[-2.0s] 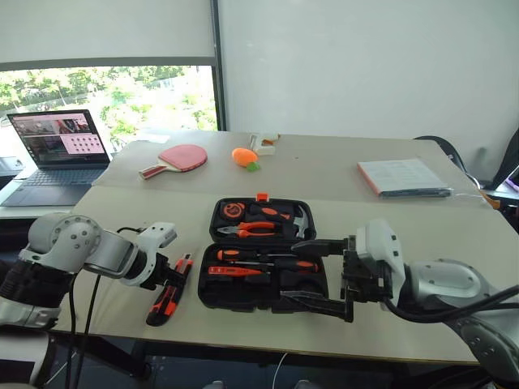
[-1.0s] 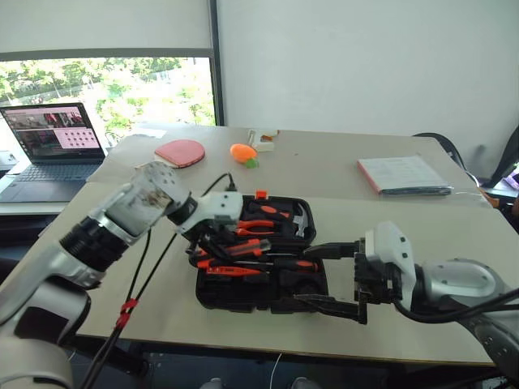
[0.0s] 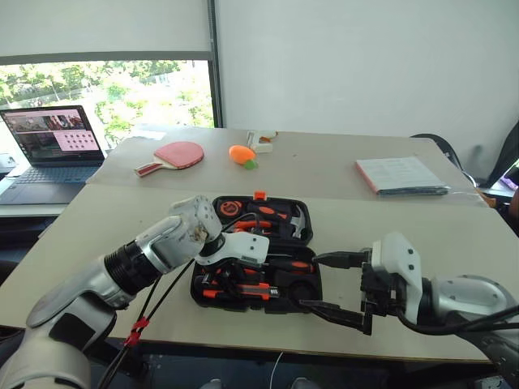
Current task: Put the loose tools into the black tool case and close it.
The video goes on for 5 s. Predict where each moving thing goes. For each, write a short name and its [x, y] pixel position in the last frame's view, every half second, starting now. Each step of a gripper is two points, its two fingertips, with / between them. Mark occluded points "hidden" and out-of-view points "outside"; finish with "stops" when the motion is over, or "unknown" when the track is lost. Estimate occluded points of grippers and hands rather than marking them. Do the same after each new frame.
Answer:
roll of black tape: [369, 258] [369, 258] [369, 258] [369, 258] [369, 258] [369, 258] [369, 258] [369, 258] [369, 258] [369, 259] [344, 267]
left gripper: [234, 297]/[238, 282] [244, 283]/[251, 258] [235, 273]/[240, 264] [230, 283]/[235, 279] [235, 293]/[240, 288] [238, 273]/[243, 268] [241, 247]/[245, 242] [239, 231]/[242, 215] [237, 232]/[239, 197] [242, 234]/[244, 197] [241, 242]/[243, 204]
right gripper: [298, 302]/[312, 259] [296, 301]/[309, 258] [297, 301]/[310, 259] [297, 305]/[310, 262] [297, 306]/[310, 263] [312, 301]/[326, 262] [330, 296]/[345, 261] [357, 287]/[375, 258] [372, 275]/[387, 254] [356, 270]/[364, 256] [336, 275]/[341, 266]

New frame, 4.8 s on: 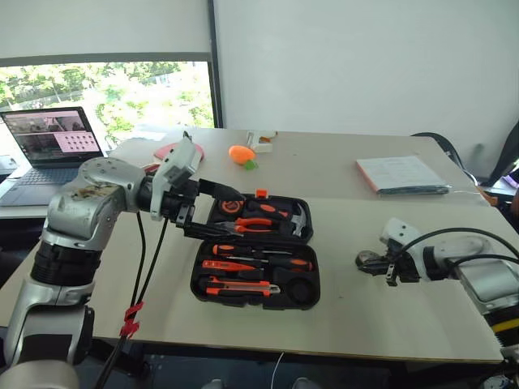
orange and black utility knife: [239, 287] [239, 287] [239, 287] [239, 287] [239, 287] [240, 287] [243, 290] [247, 308] [243, 316] [242, 322] [242, 323]
roll of black tape: [368, 261] [308, 276] [300, 284] [299, 289] [299, 289] [300, 289] [306, 291] [313, 306] [310, 315] [311, 323] [311, 323]
black tool case: [257, 253] [257, 253] [257, 253] [257, 253] [257, 253] [258, 253] [261, 255] [264, 267] [260, 275] [260, 280] [260, 281]
left gripper: [242, 236]/[245, 199] [238, 250]/[241, 212] [240, 251]/[243, 212] [241, 249]/[244, 210] [210, 250]/[208, 223] [184, 253]/[179, 239] [204, 263]/[203, 257] [203, 281]/[202, 276] [187, 280]/[181, 267] [183, 259]/[167, 242] [204, 257]/[193, 246]
right gripper: [358, 268]/[364, 259] [303, 286]/[306, 276] [295, 301]/[299, 283] [298, 322]/[298, 281] [329, 294]/[335, 267] [355, 268]/[365, 256] [327, 268]/[330, 264] [326, 286]/[328, 280] [340, 286]/[346, 272] [347, 270]/[363, 248] [330, 257]/[339, 245]

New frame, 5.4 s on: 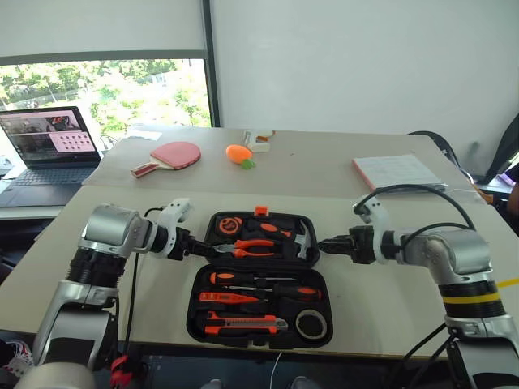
orange and black utility knife: [242, 324] [242, 322] [242, 320] [247, 312] [251, 306] [241, 312] hidden hidden hidden hidden hidden
roll of black tape: [311, 324] [312, 323] [312, 321] [315, 314] [317, 308] [308, 324] hidden hidden hidden hidden hidden
black tool case: [260, 281] [261, 279] [261, 276] [267, 265] [272, 256] [264, 287] [262, 300] [264, 301] [260, 295] stops
left gripper: [221, 255]/[213, 249] [217, 251]/[211, 245] [212, 246]/[208, 241] [212, 241]/[210, 235] [212, 237]/[211, 231] [202, 283]/[192, 252] [192, 278]/[184, 254] [196, 244]/[195, 234] [226, 250]/[228, 245] [239, 261]/[241, 257] [250, 270]/[253, 265]
right gripper: [317, 247]/[319, 242] [315, 249]/[317, 244] [315, 250]/[318, 246] [324, 247]/[326, 241] [331, 246]/[332, 239] [333, 293]/[335, 268] [324, 332]/[328, 306] [313, 362]/[316, 354] [305, 345]/[309, 339] [303, 329]/[307, 324] [298, 329]/[301, 325]

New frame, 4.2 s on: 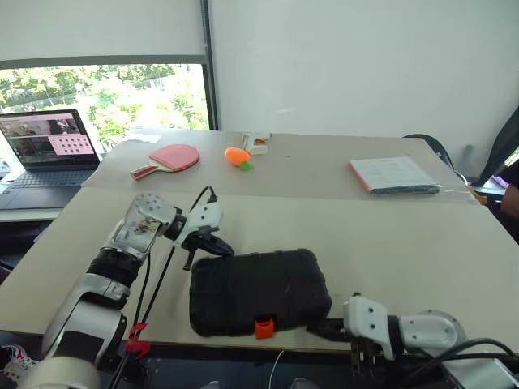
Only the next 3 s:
left gripper: [232, 256]/[234, 252] [244, 265]/[246, 260] [255, 274]/[258, 269] [264, 281]/[267, 276] [236, 274]/[236, 260] [207, 268]/[205, 244] [190, 263]/[187, 234]
right gripper: [306, 329]/[310, 324] [301, 329]/[305, 324] [296, 330]/[299, 325] [289, 330]/[292, 325] [324, 320]/[328, 301] [359, 311]/[364, 278] [379, 305]/[386, 263]

